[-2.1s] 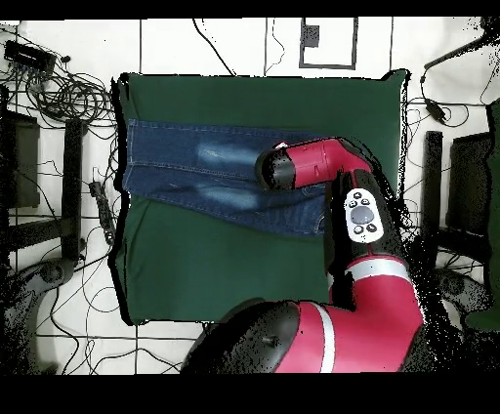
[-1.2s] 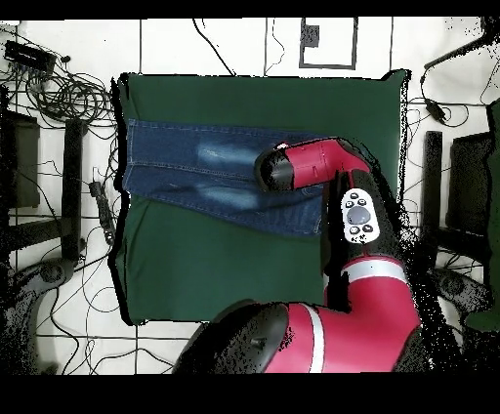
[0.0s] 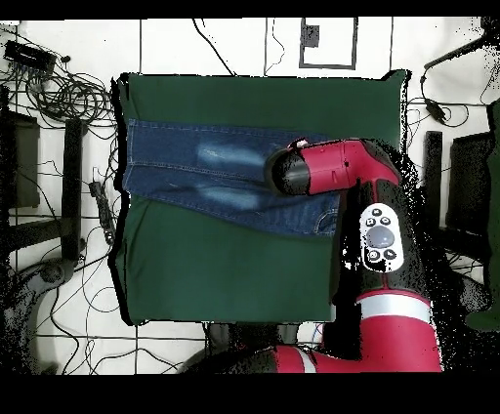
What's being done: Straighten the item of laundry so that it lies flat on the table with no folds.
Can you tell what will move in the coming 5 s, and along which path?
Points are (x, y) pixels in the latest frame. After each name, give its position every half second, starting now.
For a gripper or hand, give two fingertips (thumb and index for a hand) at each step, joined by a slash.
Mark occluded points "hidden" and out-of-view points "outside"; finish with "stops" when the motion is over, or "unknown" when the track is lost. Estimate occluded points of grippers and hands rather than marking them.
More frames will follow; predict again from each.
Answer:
blue jeans: (248, 177) (248, 177) (248, 177) (248, 177) (248, 177) (248, 177) (257, 180) stops
robot gripper: (276, 165)/(276, 179) (281, 180)/(281, 194) (289, 194)/(289, 208) (300, 204)/(300, 218) (301, 208)/(301, 220) (303, 212)/(303, 219) (340, 219)/(340, 229) (368, 230)/(368, 243) (378, 237)/(378, 251) (371, 230)/(371, 244) (359, 217)/(359, 231)

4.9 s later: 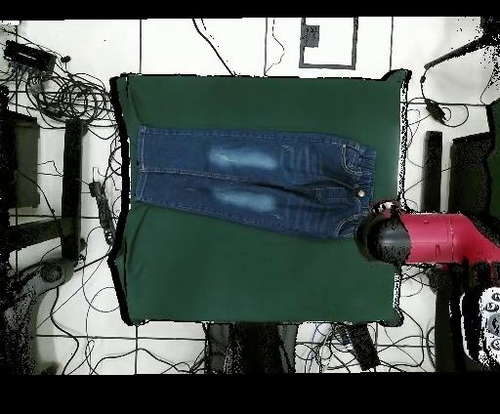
robot gripper: (361, 219)/(361, 233) (350, 210)/(350, 224) (341, 205)/(341, 219) (327, 200)/(327, 214) (309, 194)/(309, 208) (297, 191)/(297, 205) (288, 195)/(288, 208) (287, 196)/(287, 209) (291, 196)/(291, 209) (307, 197)/(307, 209) (310, 194)/(310, 207)
human hand: outside outside outside outside (125, 69)/(119, 77) (141, 72)/(133, 75) (158, 56)/(150, 63) outside outside outside outside

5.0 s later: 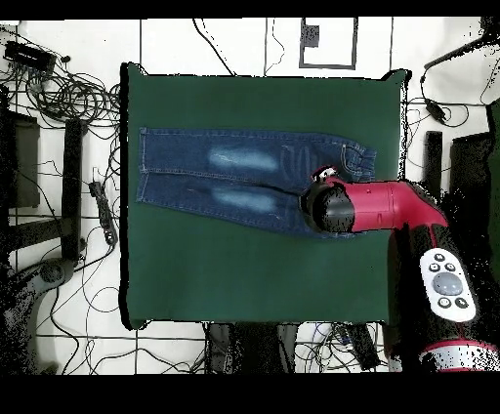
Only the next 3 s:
blue jeans: (259, 181) (259, 181) (259, 181) (259, 181) (259, 181) (259, 181) (275, 188)
robot gripper: (310, 194)/(310, 207) (304, 200)/(304, 213) (311, 207)/(311, 221) (324, 211)/(324, 224) (329, 216)/(329, 226) (328, 218)/(328, 225) (345, 225)/(345, 230)

